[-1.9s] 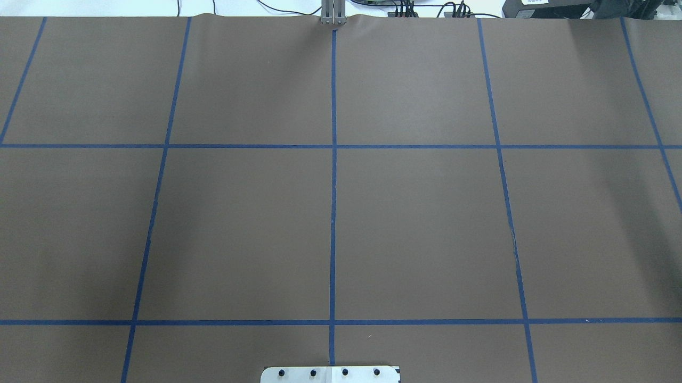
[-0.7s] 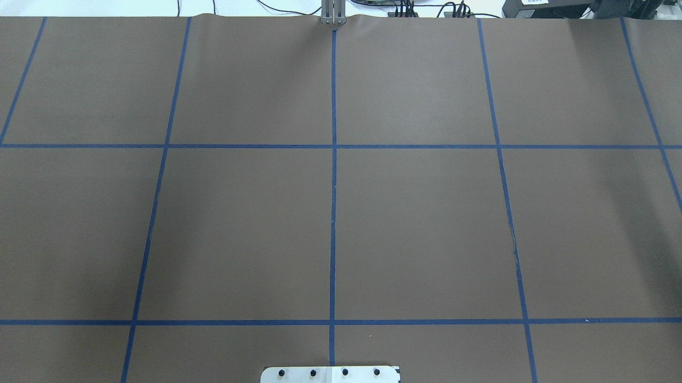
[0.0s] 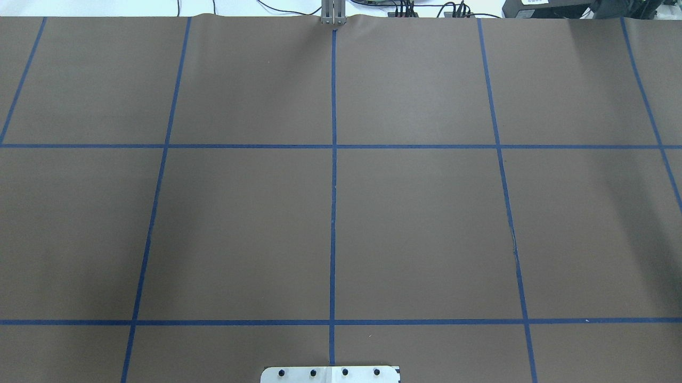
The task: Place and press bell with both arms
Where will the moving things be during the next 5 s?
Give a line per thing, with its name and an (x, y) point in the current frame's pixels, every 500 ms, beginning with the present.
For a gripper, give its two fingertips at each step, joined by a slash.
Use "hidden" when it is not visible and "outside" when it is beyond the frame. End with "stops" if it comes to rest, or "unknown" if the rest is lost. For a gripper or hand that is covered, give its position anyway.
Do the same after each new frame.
robot's right gripper: outside outside outside outside outside (679, 143)/outside (671, 146)/outside (669, 147)/outside (668, 150)/outside stops

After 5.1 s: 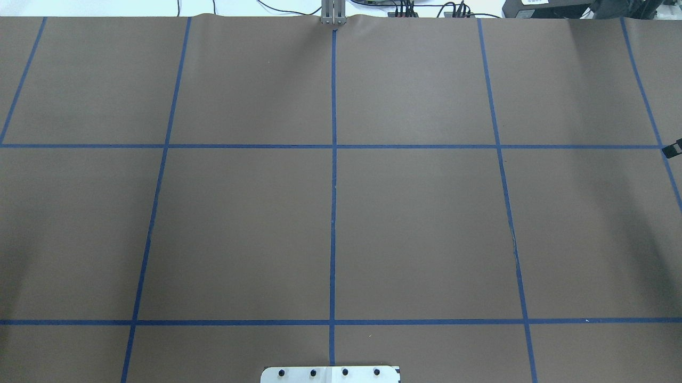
blue bell with cream button: hidden hidden hidden hidden hidden (28, 332) (96, 272) (198, 224) (307, 198) (321, 201) (329, 205)
robot's left gripper: outside outside outside outside outside outside/(18, 347) (84, 262)/(109, 263) (191, 209)/(220, 207) (292, 195)/(322, 192) (323, 197)/(351, 195) (322, 202)/(350, 200)

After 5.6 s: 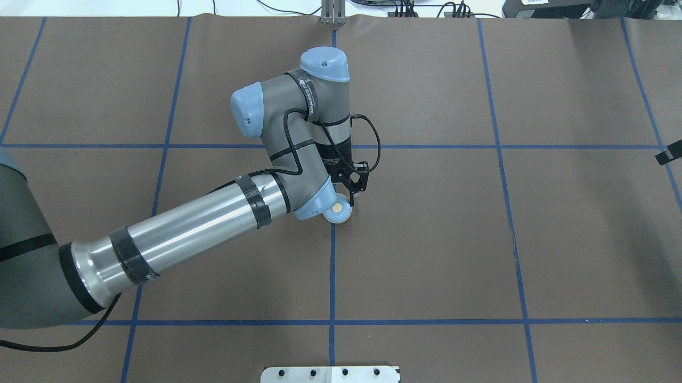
robot's left gripper: (322, 206)/(349, 204) (323, 210)/(351, 209) (319, 203)/(358, 201) (279, 158)/(320, 152) (143, 141)/(184, 140) (45, 139)/(86, 143) (18, 136)/(59, 141) outside/(42, 140) outside/(40, 140) outside/(37, 143) outside/(32, 147)
robot's right gripper: (659, 160)/outside (659, 160)/outside (659, 159)/outside (659, 151)/outside (623, 128)/(661, 122) (495, 132)/(533, 139) (395, 193)/(401, 194) (345, 207)/(345, 207) (338, 208)/(338, 208) (339, 212)/(339, 212) (338, 205)/(338, 205)

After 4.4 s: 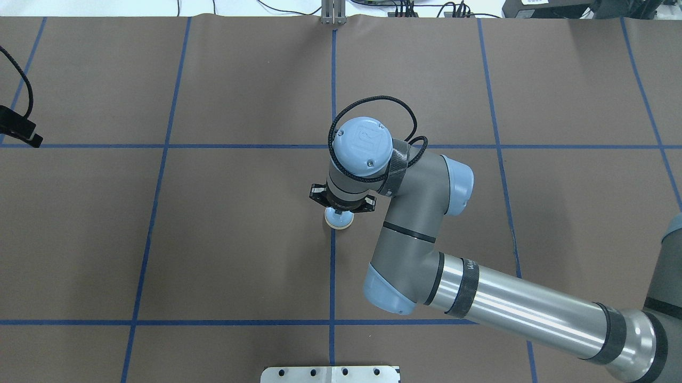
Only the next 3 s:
robot's left gripper: outside/(38, 143) outside/(33, 147) outside/(30, 148) outside outside outside outside
robot's right gripper: (339, 211)/(339, 211) (336, 209)/(336, 209) (404, 176)/(404, 176) (500, 149)/(524, 150) (627, 130)/(669, 126) outside outside

